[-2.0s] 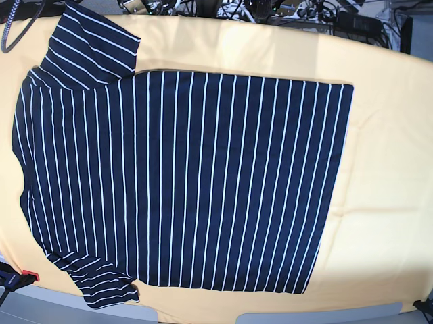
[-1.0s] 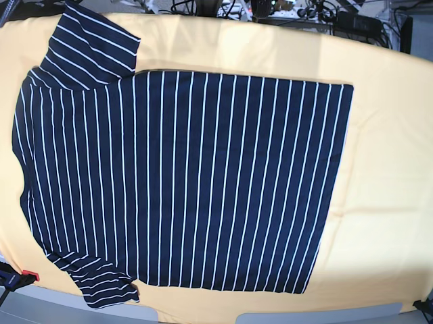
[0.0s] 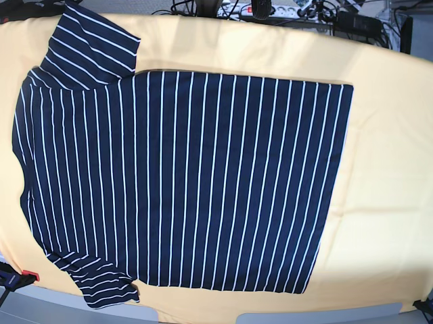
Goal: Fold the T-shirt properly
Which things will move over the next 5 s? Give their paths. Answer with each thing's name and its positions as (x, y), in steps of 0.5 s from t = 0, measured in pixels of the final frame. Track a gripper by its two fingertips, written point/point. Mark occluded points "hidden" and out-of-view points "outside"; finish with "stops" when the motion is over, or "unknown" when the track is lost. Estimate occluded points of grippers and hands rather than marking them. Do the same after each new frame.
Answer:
navy striped T-shirt: (173, 171) (173, 171) (173, 171) (173, 171) (173, 171) (173, 171) (172, 172) (172, 174) (172, 175) (172, 172) (171, 157)
robot's left gripper: outside (322, 40)/(322, 39) (327, 96)/(326, 95) (319, 103)/(312, 76) (341, 103)/(339, 76) (349, 117)/(348, 106) (337, 113)/(336, 111) (340, 129)/(339, 127) (340, 129)/(340, 127) (345, 125)/(345, 123) (347, 95)/(347, 94)
robot's right gripper: outside (84, 20)/(83, 21) (62, 100)/(60, 100) (82, 92)/(55, 108) (82, 83)/(55, 99) (82, 83)/(55, 99) (93, 47)/(69, 66) (105, 30)/(83, 48) (92, 48)/(90, 50) (76, 52)/(74, 54) (60, 21)/(58, 22)

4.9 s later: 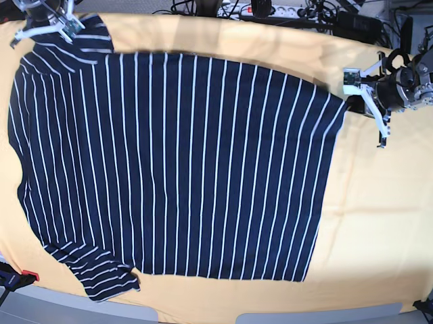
navy striped T-shirt: (170, 160) (171, 143) (172, 143) (173, 149) (172, 166) (169, 177) (169, 179) stops
robot's left gripper: (347, 109)/(347, 107) (357, 70)/(357, 68) (350, 63)/(350, 61) (342, 93)/(342, 91) (328, 134)/(328, 132) (329, 162)/(329, 160) (332, 168)/(331, 166) (335, 174)/(335, 173) (357, 206)/(345, 183) (349, 177)/(344, 150) (352, 177)/(346, 150)
robot's right gripper: (63, 28)/(61, 30) (66, 11)/(64, 12) (65, 30)/(63, 32) (71, 74)/(69, 76) (70, 114)/(68, 116) (71, 139)/(69, 141) (69, 153)/(68, 155) (65, 153)/(63, 155) (56, 164)/(34, 177) (54, 152)/(33, 169) (43, 150)/(22, 167)

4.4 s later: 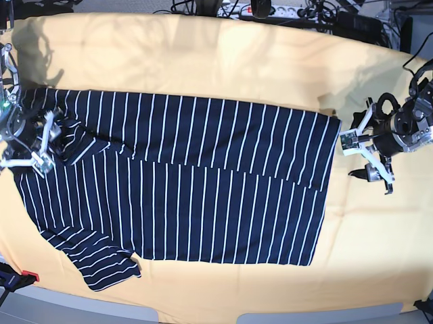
navy striped T-shirt: (169, 181) (169, 181) (169, 181) (169, 181) (169, 181) (169, 181) (170, 180) (172, 179) (173, 178) (175, 178) (176, 171)
robot's left gripper: (350, 175)/(344, 149) (352, 177)/(346, 150) (354, 181)/(347, 155) (344, 152)/(343, 124) (342, 138)/(342, 112) (329, 141)/(329, 115) (319, 150)/(321, 126) (332, 136)/(333, 134) stops
robot's right gripper: (62, 154)/(42, 173) (52, 142)/(32, 160) (28, 148)/(8, 161) (43, 111)/(26, 128) (43, 89)/(27, 106) (48, 89)/(32, 106) (48, 89)/(32, 106) (44, 81)/(29, 99) (30, 80)/(16, 97) (29, 89)/(15, 105) (14, 95)/(12, 96)

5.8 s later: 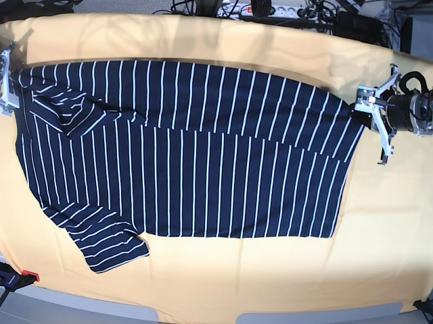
navy striped T-shirt: (180, 152) (181, 134) (182, 123) (182, 122) (182, 122) (182, 122) (182, 122) (182, 122) (183, 123) (187, 128) (187, 128)
robot's left gripper: (351, 115)/(352, 112) (356, 87)/(356, 84) (352, 72)/(353, 69) (362, 93)/(368, 69) (378, 173)/(373, 145) (400, 230)/(384, 223) (353, 208)/(340, 210) (325, 203)/(313, 204) (324, 211)/(324, 211) (326, 219)/(325, 219) (326, 218)/(325, 218)
robot's right gripper: (12, 64)/(11, 66) (10, 42)/(9, 43) (8, 44)/(6, 45) (6, 46)/(1, 55) outside outside outside outside (35, 171)/(19, 183) (53, 201)/(36, 203) (68, 206)/(52, 204)

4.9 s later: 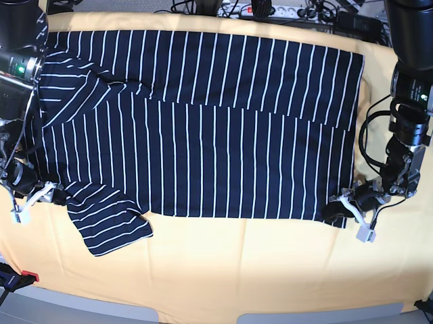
navy striped T-shirt: (187, 128) (187, 129) (187, 133) (187, 137) (187, 138) (184, 122) (182, 114) (181, 109) stops
robot's left gripper: (326, 218)/(325, 218) (326, 220)/(326, 220) (325, 236)/(324, 236) (310, 226)/(310, 226) (314, 212)/(314, 212) (329, 196)/(329, 196) (334, 188)/(333, 188) (340, 137)/(339, 136) (338, 120)/(330, 109) (334, 118)/(327, 107) (334, 118)/(327, 107)
robot's right gripper: (67, 206)/(51, 204) (59, 218)/(58, 218) (58, 221)/(57, 221) (59, 217)/(58, 217) (51, 196)/(50, 195) (43, 178)/(42, 178) (38, 172)/(37, 172) (38, 167)/(37, 167) (42, 175)/(28, 179) (82, 184)/(64, 186) (105, 181)/(91, 181)

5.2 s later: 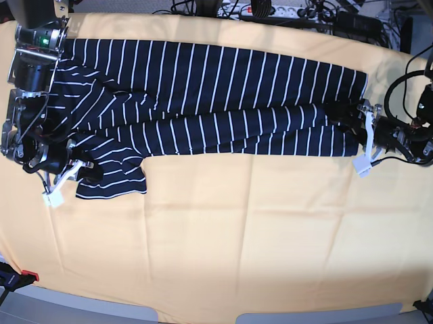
robot's left gripper: (334, 118)/(326, 107) (334, 118)/(326, 108) (334, 119)/(326, 108) (335, 121)/(327, 110) (353, 143)/(344, 133) (369, 146)/(360, 136) (409, 176)/(399, 167) (408, 157)/(398, 152) (393, 121)/(384, 120) (356, 121)/(349, 121) (331, 113)/(324, 109)
robot's right gripper: (106, 180)/(104, 180) (111, 182)/(111, 183) (106, 108)/(105, 110) (94, 80)/(93, 81) (84, 80)/(83, 82) (80, 70)/(66, 87) (66, 108)/(48, 131) (87, 114)/(86, 114) (75, 113)/(74, 113) (75, 114)/(75, 114) (75, 120)/(74, 120)

